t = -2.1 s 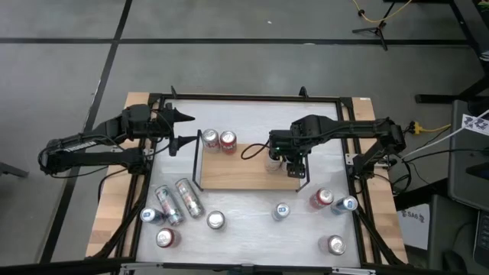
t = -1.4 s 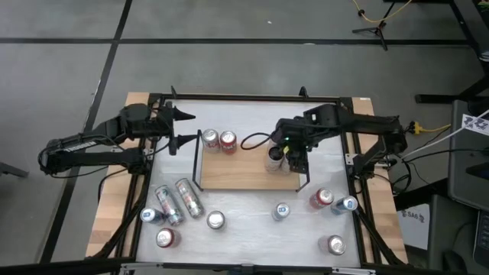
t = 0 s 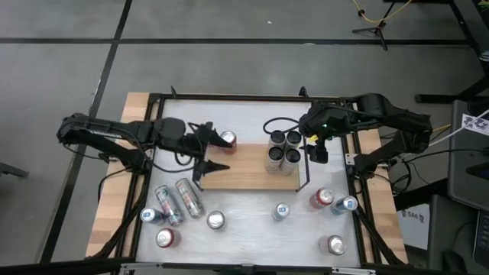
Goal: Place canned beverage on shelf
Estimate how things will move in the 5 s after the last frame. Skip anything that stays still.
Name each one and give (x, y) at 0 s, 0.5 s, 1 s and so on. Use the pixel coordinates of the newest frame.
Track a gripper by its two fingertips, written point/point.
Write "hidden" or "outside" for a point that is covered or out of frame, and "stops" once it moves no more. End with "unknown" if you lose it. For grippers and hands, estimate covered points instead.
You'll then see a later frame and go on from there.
robot's left gripper: (233, 148)/(230, 168) (233, 172)/(228, 191) (231, 180)/(222, 200) (233, 195)/(223, 215) (224, 200)/(224, 224) (216, 208)/(220, 230) (214, 205)/(218, 226) (215, 206)/(218, 228) (215, 208)/(218, 229) (216, 210)/(218, 231) (217, 213)/(219, 232)
robot's right gripper: (300, 147)/(301, 127) (300, 148)/(301, 127) (298, 147)/(300, 127) (298, 151)/(299, 130) (299, 163)/(298, 143) (302, 174)/(300, 154) stops

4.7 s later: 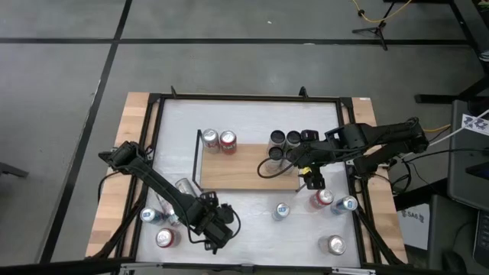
robot's left gripper: (218, 211)/(220, 232) (217, 214)/(219, 232) (218, 212)/(220, 229) (225, 195)/(226, 212) (227, 175)/(228, 191) (227, 166)/(227, 182) (223, 159)/(223, 174) (218, 153)/(219, 169) (213, 153)/(213, 167) stops

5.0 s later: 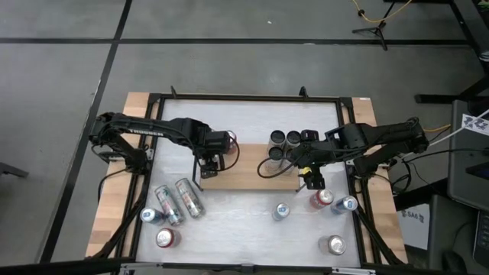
robot's left gripper: (212, 154)/(214, 168) (211, 154)/(213, 168) (210, 153)/(212, 170) (211, 153)/(214, 170) (215, 151)/(218, 169) (225, 149)/(230, 167) (218, 182)/(220, 202) (214, 184)/(218, 203) (217, 170)/(223, 188) (214, 166)/(221, 184) (215, 165)/(221, 183)
robot's right gripper: (298, 175)/(297, 155) (298, 175)/(297, 155) (298, 175)/(297, 155) (298, 175)/(297, 155) (298, 175)/(297, 155) (298, 175)/(297, 155) (298, 187)/(295, 166) (294, 196)/(290, 174) stops

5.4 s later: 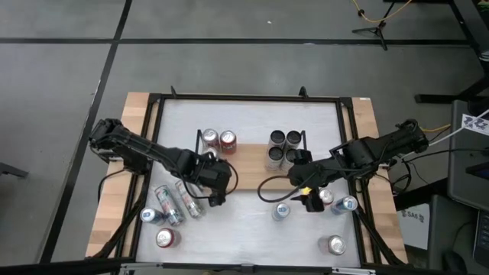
robot's left gripper: (221, 173)/(226, 191) (224, 179)/(228, 198) (225, 180)/(228, 199) (225, 180)/(228, 199) (225, 180)/(228, 200) (224, 187)/(226, 207) stops
robot's right gripper: (291, 199)/(287, 177) (288, 213)/(284, 190) (284, 228)/(283, 205) (282, 221)/(284, 200) (282, 219)/(284, 199) (284, 220)/(286, 201) (282, 220)/(284, 201) (280, 219)/(283, 199) (280, 220)/(282, 201) (280, 221)/(281, 207) (279, 225)/(280, 212)

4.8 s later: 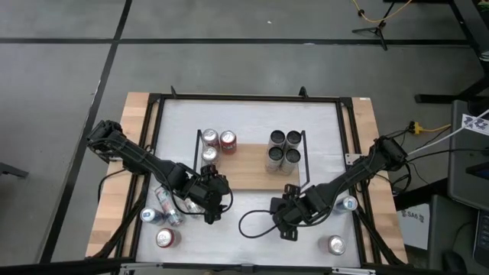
slim blue and silver can: hidden (277, 222) (265, 221) (253, 211) (249, 164) (251, 145) (253, 139) (253, 143) stops
robot's left gripper: (224, 185)/(227, 205) (224, 185)/(227, 205) (223, 190)/(224, 210) (216, 182)/(216, 203) (208, 165)/(209, 187) (210, 154)/(213, 175) (211, 146)/(216, 166) stops
robot's right gripper: (280, 222)/(281, 209) (275, 230)/(276, 217) (263, 228)/(264, 216) (254, 217)/(253, 204) (248, 168)/(249, 155) (255, 137)/(256, 126) (253, 142)/(253, 132) (251, 144)/(252, 133) stops

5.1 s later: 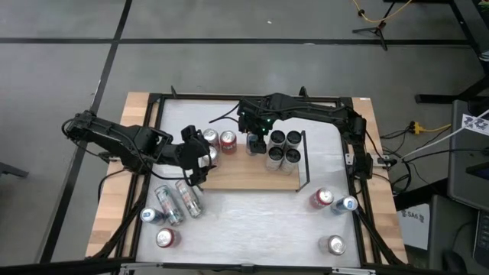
robot's left gripper: (211, 145)/(216, 165) (211, 145)/(216, 165) (211, 154)/(214, 175) (206, 171)/(209, 190) (173, 204)/(184, 217) (146, 232)/(162, 243) (153, 235)/(169, 246) (158, 234)/(174, 245) stops
robot's right gripper: (251, 148)/(252, 133) (251, 148)/(252, 133) (251, 147)/(251, 131) (250, 143)/(251, 127) (249, 162)/(247, 143) (253, 194)/(248, 174) (254, 217)/(248, 196) (255, 226)/(247, 204) stops

